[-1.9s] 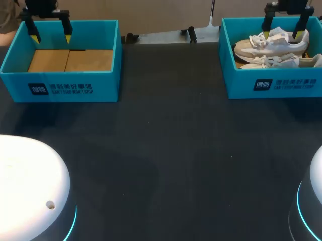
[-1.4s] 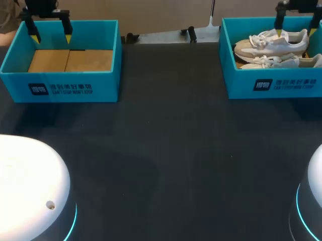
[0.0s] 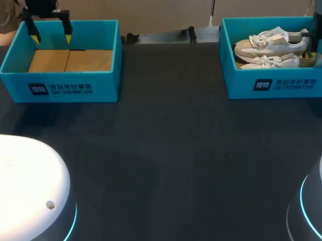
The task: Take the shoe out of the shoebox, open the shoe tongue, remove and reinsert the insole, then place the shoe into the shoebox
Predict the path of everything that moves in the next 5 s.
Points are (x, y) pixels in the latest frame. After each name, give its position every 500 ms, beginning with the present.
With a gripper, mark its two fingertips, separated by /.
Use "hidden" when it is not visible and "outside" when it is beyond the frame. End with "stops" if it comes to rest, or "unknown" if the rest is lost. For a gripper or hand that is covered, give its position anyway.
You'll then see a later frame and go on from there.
white sneaker: (283, 67) (283, 67) (283, 67) (283, 67) (282, 64) (282, 58) (284, 50) (287, 42) (288, 37) (288, 33) (288, 32)
robot's right gripper: (315, 58)/outside (316, 62)/outside (315, 68)/outside (316, 73)/(321, 72) (317, 71)/(321, 70) (321, 60)/outside outside outside outside outside outside

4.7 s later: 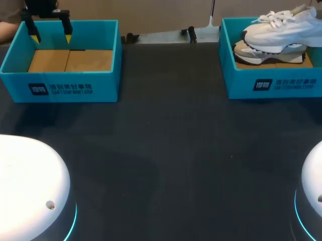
white sneaker: (288, 32) (288, 32) (284, 34) (280, 45) (273, 57) (260, 71) (252, 78) (247, 79) (228, 88) (200, 105) (193, 110)
robot's right gripper: outside outside outside outside outside (313, 63)/(317, 63) (304, 70)/(308, 69) (302, 71)/(307, 70) (286, 80)/(290, 79) (258, 100)/(263, 99) (252, 106)/(257, 105)

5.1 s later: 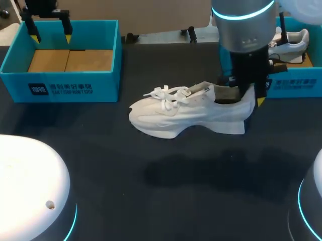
white sneaker: (193, 110) (178, 126) (173, 136) (174, 146) (177, 150) stops
robot's right gripper: (252, 106)/(256, 106) (231, 117)/(235, 117) (222, 132)/(225, 131) (222, 143)/(225, 142) (225, 148)/(228, 148) (220, 148)/(231, 146) (209, 141)/(236, 136) (203, 132)/(230, 120) (211, 129)/(228, 107) (217, 129)/(228, 104) (219, 129)/(223, 104)

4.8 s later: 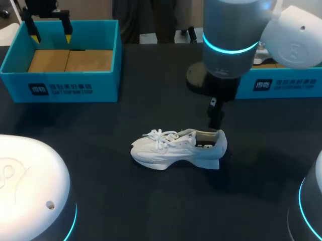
robot's right gripper: (216, 129)/(224, 104) (230, 129)/(230, 104) (247, 135)/(243, 110) (254, 138)/(248, 113) (256, 141)/(250, 116) (263, 142)/(256, 117) (261, 144)/(254, 120) (261, 144)/(254, 120) (261, 145)/(254, 121) (259, 151)/(254, 127) (257, 155)/(253, 132)

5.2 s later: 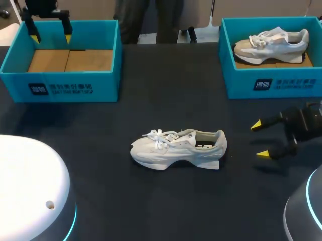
robot's left gripper: (41, 42)/(67, 41) (41, 42)/(67, 41) (41, 42)/(67, 41) (41, 42)/(67, 41) (41, 42)/(67, 41) (41, 42)/(67, 41) (41, 42)/(67, 41) (41, 42)/(67, 41) (41, 42)/(67, 41) (48, 45)/(75, 43) (62, 56)/(90, 54)
robot's right gripper: (257, 155)/(252, 132) (246, 155)/(242, 132) (228, 161)/(226, 138) (217, 162)/(216, 140) (210, 163)/(209, 141) (205, 164)/(203, 142) stops

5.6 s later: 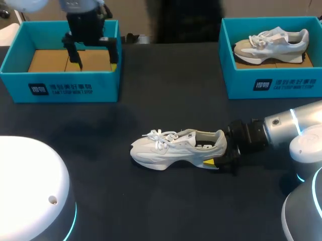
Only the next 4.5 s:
robot's left gripper: (84, 69)/(112, 70) (108, 80)/(137, 81) (128, 90)/(158, 92) (141, 105)/(171, 106) (145, 107)/(175, 108) (154, 121)/(184, 120) (165, 130)/(194, 129) (170, 135)/(198, 136) (170, 140)/(196, 142) (161, 140)/(187, 143)

